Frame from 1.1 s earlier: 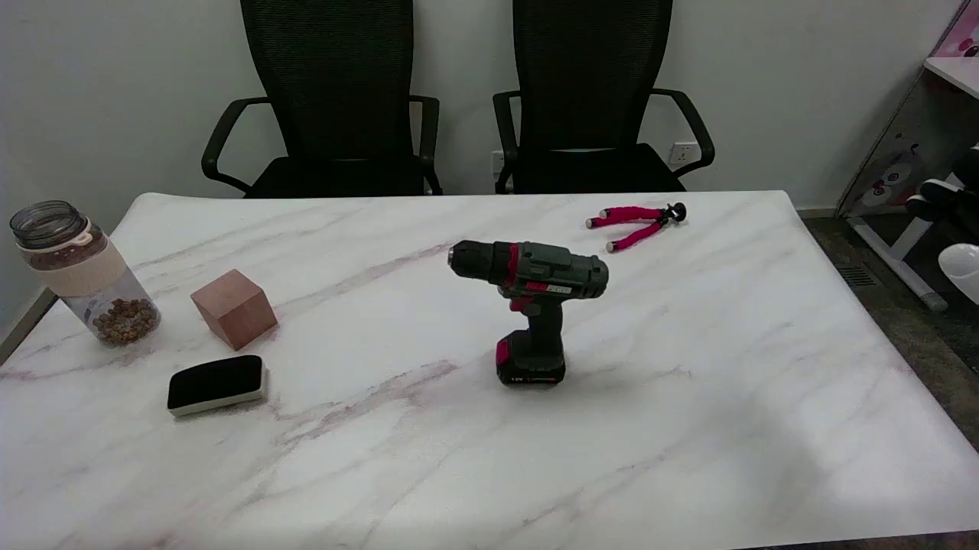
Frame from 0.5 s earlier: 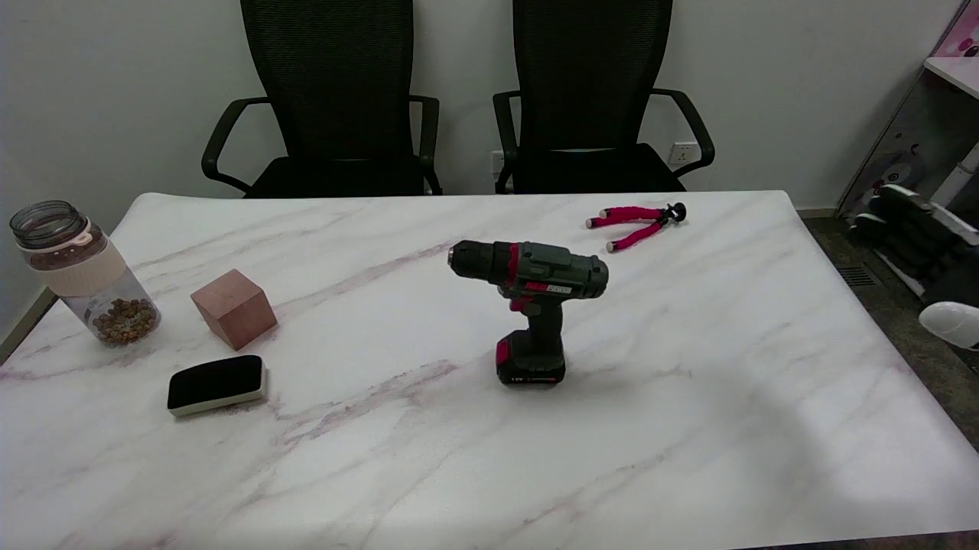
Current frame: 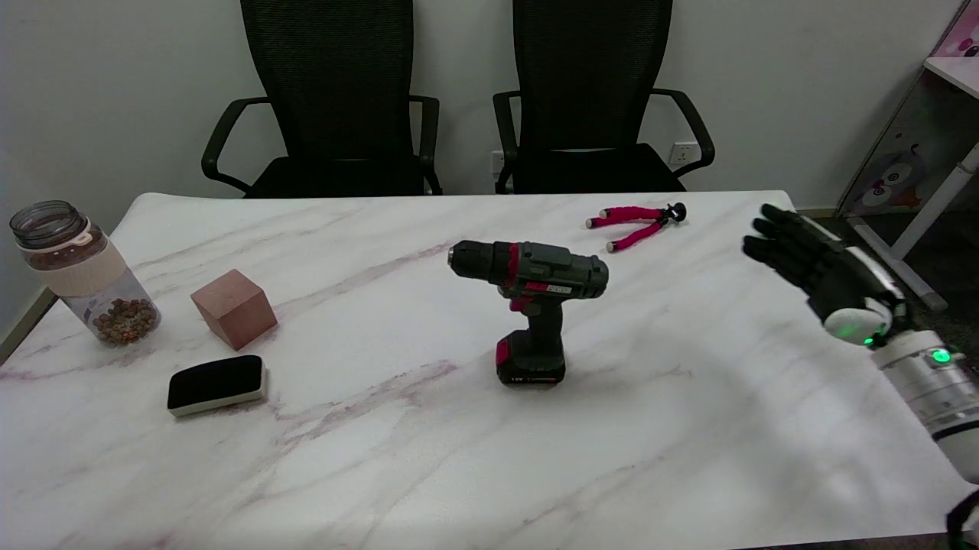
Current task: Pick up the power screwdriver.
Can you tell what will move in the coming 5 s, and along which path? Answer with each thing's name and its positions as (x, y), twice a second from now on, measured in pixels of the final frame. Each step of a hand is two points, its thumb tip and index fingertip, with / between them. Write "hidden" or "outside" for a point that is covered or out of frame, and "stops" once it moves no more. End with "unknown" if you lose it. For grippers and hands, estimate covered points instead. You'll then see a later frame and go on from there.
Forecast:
black and white robot hand: (829, 324)/(763, 209) (740, 342)/(649, 223) (696, 356)/(577, 234) (668, 367)/(543, 244) (648, 372)/(525, 257) (628, 376)/(510, 272) (597, 377)/(497, 287) (564, 374)/(490, 294) (544, 362)/(488, 293) (519, 348)/(488, 295) (516, 334)/(494, 291)

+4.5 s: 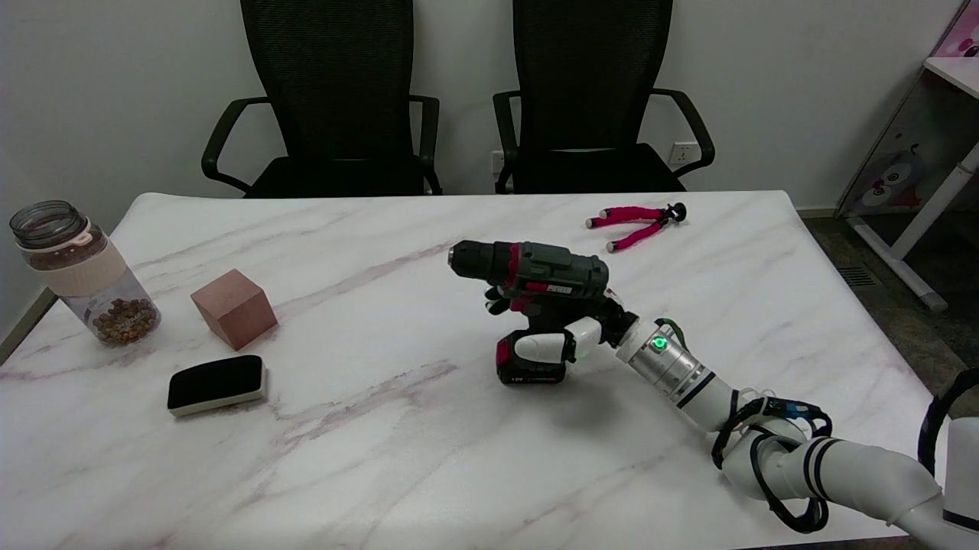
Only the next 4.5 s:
dark green and red power screwdriver: (532, 302) (539, 302) (545, 302) (548, 307) (546, 308) (540, 308) (534, 307) (531, 274) (534, 227) (543, 174)
black and white robot hand: (519, 348)/(488, 295) (516, 334)/(494, 291) (514, 319)/(500, 287) (525, 340)/(493, 294) (522, 344)/(490, 299) (506, 333)/(495, 300) (491, 321)/(499, 301) (486, 280)/(492, 259) (487, 230)/(495, 209) (493, 175)/(502, 153)

